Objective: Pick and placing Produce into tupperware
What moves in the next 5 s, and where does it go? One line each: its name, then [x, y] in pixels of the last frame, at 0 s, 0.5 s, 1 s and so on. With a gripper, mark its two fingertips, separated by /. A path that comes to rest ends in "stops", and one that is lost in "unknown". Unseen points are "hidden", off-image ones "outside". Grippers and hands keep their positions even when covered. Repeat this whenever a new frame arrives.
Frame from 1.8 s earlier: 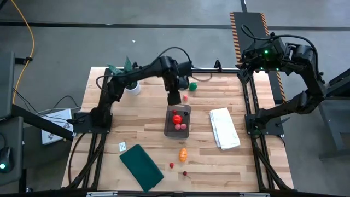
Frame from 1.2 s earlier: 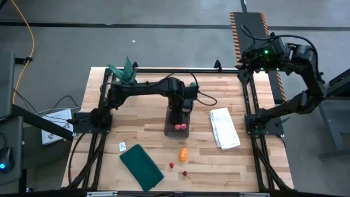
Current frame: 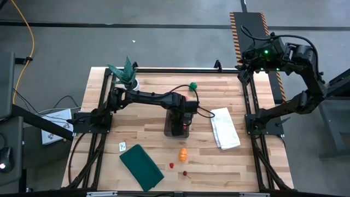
robot's left gripper: [178, 125]/[178, 127] [175, 122]/[175, 127] [177, 112]/[177, 115] [174, 96]/[174, 99] [167, 84]/[167, 86] [152, 76]/[153, 78] [148, 90]/[148, 92] [152, 97]/[153, 98] [152, 98]/[153, 99] stops
robot's right gripper: [235, 67]/[238, 62] [235, 67]/[238, 62] [235, 67]/[238, 62] [222, 80]/[224, 75] [206, 95]/[208, 92] [196, 94]/[199, 91] [187, 91]/[189, 88] [186, 94]/[189, 92] [186, 100]/[189, 97] [183, 98]/[187, 95] [183, 98]/[187, 95]

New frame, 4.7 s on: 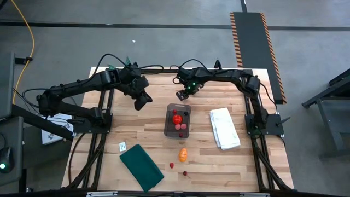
robot's left gripper: [152, 99]/[152, 101] [152, 100]/[152, 101] [151, 101]/[151, 102] [151, 101]/[151, 102] [151, 101]/[151, 102] [150, 102]/[151, 103] [148, 103]/[148, 104] [142, 98]/[142, 99] [139, 96]/[139, 97] stops
robot's right gripper: [184, 98]/[188, 95] [182, 98]/[187, 95] [182, 100]/[187, 97] [184, 99]/[187, 97] [181, 95]/[184, 93] [179, 89]/[181, 86] [180, 100]/[181, 96] [179, 107]/[179, 103] [183, 115]/[183, 111] stops

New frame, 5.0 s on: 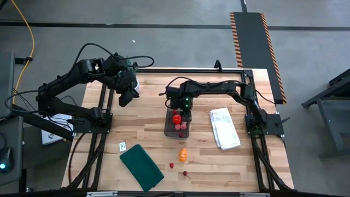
robot's right gripper: [184, 117]/[184, 111] [183, 101]/[184, 96] [188, 80]/[192, 76] [191, 76]/[195, 73] [193, 74]/[197, 70] [192, 74]/[196, 70] [190, 76]/[194, 73] [189, 85]/[194, 80] stops

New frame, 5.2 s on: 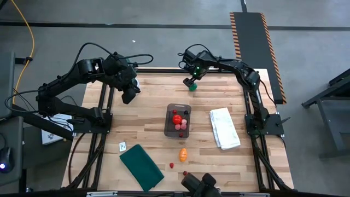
robot's right gripper: [189, 86]/[196, 80] [189, 90]/[196, 83] [189, 90]/[195, 84] [189, 90]/[195, 84] [190, 89]/[196, 83] [191, 89]/[198, 83] [192, 88]/[197, 84] [193, 89]/[198, 84] [190, 83]/[195, 78] [180, 82]/[185, 76] [178, 98]/[181, 90]

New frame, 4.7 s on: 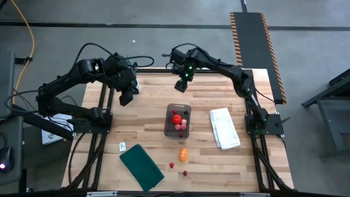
green bell pepper: hidden hidden hidden [170, 117] [170, 121] hidden hidden hidden [172, 131] stops
robot's left gripper: [138, 91]/[139, 93] [134, 94]/[134, 96] [134, 94]/[134, 96] [130, 97]/[130, 98] [130, 97]/[130, 98] [130, 97]/[130, 98] [130, 97]/[130, 98] [130, 97]/[130, 98] [129, 97]/[129, 99] [129, 97]/[129, 99] [125, 99]/[125, 101]
robot's right gripper: [180, 89]/[184, 82] [177, 104]/[179, 96] [174, 114]/[175, 105] [170, 120]/[173, 112] [173, 122]/[177, 114] [178, 125]/[182, 117] [175, 126]/[180, 116] [180, 123]/[185, 113] [180, 114]/[185, 104] [181, 113]/[187, 104] [183, 133]/[186, 122]

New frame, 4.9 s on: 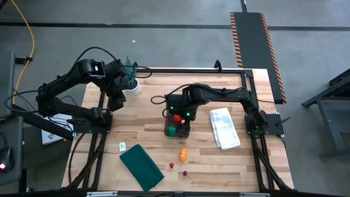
robot's left gripper: [125, 99]/[125, 101] [125, 99]/[125, 101] [125, 99]/[126, 101] [125, 99]/[126, 101] [125, 99]/[126, 101] [125, 99]/[126, 101] [125, 99]/[126, 101] [125, 99]/[125, 101] [125, 99]/[125, 101] [127, 108]/[126, 109] [127, 108]/[126, 110]
robot's right gripper: [183, 131]/[186, 121] [186, 126]/[188, 117] [195, 135]/[196, 127] [213, 148]/[215, 141] [204, 161]/[207, 156] [189, 162]/[194, 157] [183, 166]/[189, 161] [184, 168]/[190, 164] [180, 174]/[186, 169] [181, 179]/[187, 175] [181, 174]/[188, 171]

